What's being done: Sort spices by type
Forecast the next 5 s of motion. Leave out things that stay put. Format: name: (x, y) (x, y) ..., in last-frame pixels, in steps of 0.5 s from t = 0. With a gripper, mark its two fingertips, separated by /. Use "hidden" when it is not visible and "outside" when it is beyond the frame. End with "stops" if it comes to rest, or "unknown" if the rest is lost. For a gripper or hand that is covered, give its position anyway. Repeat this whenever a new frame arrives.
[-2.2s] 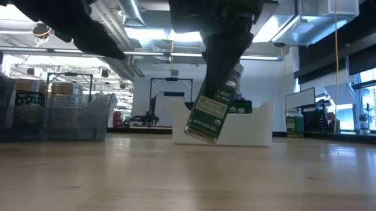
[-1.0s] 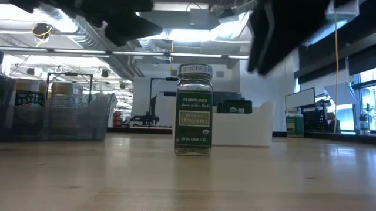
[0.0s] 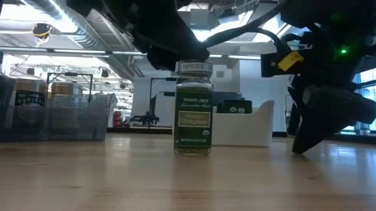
green-labelled oregano jar: (193, 108) (186, 132) (204, 135) (200, 135) (196, 135) (192, 135) (183, 91) (175, 47) (162, 10) (161, 12) (161, 13)
robot's left gripper: (205, 76)/(205, 61) (201, 82)/(200, 70) (192, 85)/(172, 91) (209, 84)/(188, 89) (217, 119)/(188, 129) (207, 145)/(185, 154) (212, 115)/(203, 113) (215, 58)/(209, 44) outside (185, 4)/outside (186, 3)/outside
robot's right gripper: (294, 153)/(290, 136) (291, 153)/(287, 136) (288, 153)/(285, 136) (286, 153)/(283, 136) (286, 153)/(283, 136) (284, 153)/(281, 136) (284, 152)/(281, 136) (284, 103)/(277, 101) (232, 52)/(237, 65) outside/(191, 14) outside/(176, 3)

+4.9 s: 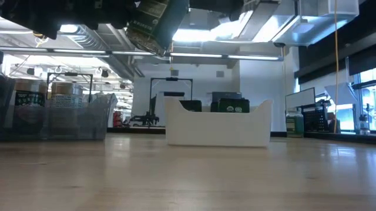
green-labelled oregano jar: (160, 13) (162, 15) (169, 25) (188, 79) (198, 103) (198, 108) stops
robot's left gripper: (186, 4)/outside (187, 3)/outside (180, 27)/outside (152, 42)/(132, 14) (153, 43)/(135, 15) (154, 40)/(136, 13) (190, 36)/(183, 10) (205, 41)/(206, 17) (205, 61)/(207, 35) (207, 57)/(205, 25) (215, 97)/(216, 82)
robot's right gripper: outside/(179, 6) outside/(169, 4) outside/(173, 12) (182, 45)/(183, 61) (190, 79)/(191, 89) (188, 74)/(190, 88) (261, 47)/(252, 59) (286, 74)/(280, 77) (283, 82)/(279, 82) (280, 80)/(278, 81) (277, 79)/(277, 79)

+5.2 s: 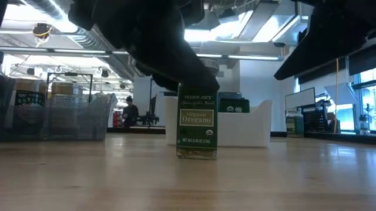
green-labelled oregano jar: (198, 108) (193, 74) (68, 3) hidden hidden hidden hidden hidden hidden hidden hidden
translucent grey bin: (2, 108) (2, 108) (2, 108) (2, 108) (3, 109) (7, 112) (10, 112) stops
robot's left gripper: (215, 100)/(215, 89) (214, 59)/(211, 48) outside outside outside outside outside outside (95, 29)/(84, 16) (117, 47)/(114, 50) (120, 56)/(119, 61)
robot's right gripper: (277, 79)/(277, 79) (268, 70)/(271, 71) (261, 67)/(267, 68) (253, 60)/(263, 61) (246, 62)/(259, 64) (246, 60)/(258, 62) (246, 61)/(259, 62) (244, 60)/(257, 64) (228, 67)/(246, 66) (243, 89)/(256, 81) (271, 86)/(283, 80)

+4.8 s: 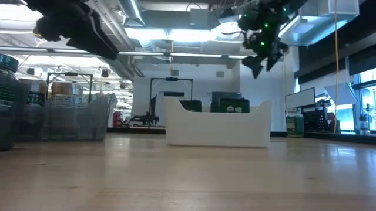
green-labelled oregano jar: (295, 123) (295, 123) (295, 123) (289, 122) (282, 122) (269, 106) (256, 82) (259, 55) (270, 66) (276, 96) (271, 106)
robot's left gripper: (118, 54)/(116, 58) (122, 58)/(122, 64) (122, 59)/(123, 65) (122, 59)/(123, 65) (122, 59)/(122, 65) (122, 59)/(123, 64) (120, 60)/(119, 59) (123, 56)/(116, 47) (132, 79)/(123, 68) (137, 98)/(127, 93) (144, 97)/(138, 91)
robot's right gripper: (255, 78)/(267, 70) (281, 99)/(293, 93) (286, 113)/(297, 105) (286, 123)/(297, 116) (282, 123)/(289, 120) (262, 110)/(266, 108) (252, 83)/(256, 84) (259, 56)/(259, 62) (271, 45)/(260, 59) (291, 106)/(275, 112) (284, 101)/(260, 110)

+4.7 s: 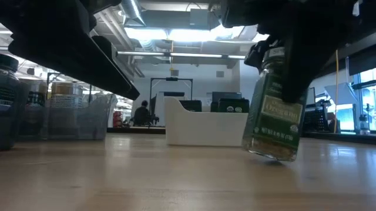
green-labelled oregano jar: (276, 104) (267, 107) (267, 107) (267, 107) (267, 107) (267, 107) (267, 107) (267, 107) (268, 107) (269, 107) hidden
robot's left gripper: (138, 97)/(128, 92) (145, 96)/(140, 90) (145, 96)/(141, 89) (154, 88)/(156, 72) (200, 55)/(211, 11) (251, 53)/(288, 12) (255, 75)/(293, 47) (264, 68)/(296, 43) (263, 82)/(297, 65) (270, 86)/(299, 74) (248, 29)/(266, 2)
robot's right gripper: (285, 103)/(267, 110) (296, 87)/(268, 97) (307, 27)/(274, 41) (331, 26)/(303, 40) (331, 84)/(309, 89) (324, 100)/(305, 103) (319, 98)/(303, 101) (311, 94)/(299, 97) stops

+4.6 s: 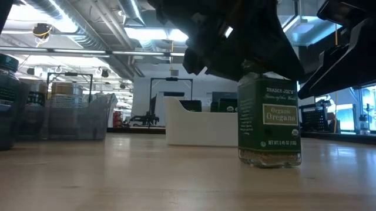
robot's left gripper: (272, 83)/(297, 73) (227, 2)/outside outside outside outside outside outside outside outside outside outside
robot's right gripper: (311, 94)/(299, 97) (311, 94)/(299, 98) (310, 86)/(298, 95) (300, 83)/(292, 92) (283, 92)/(281, 99) (282, 95)/(279, 100) (282, 95)/(280, 100) (287, 98)/(283, 104) (295, 98)/(287, 107) (361, 35)/(319, 60) outside

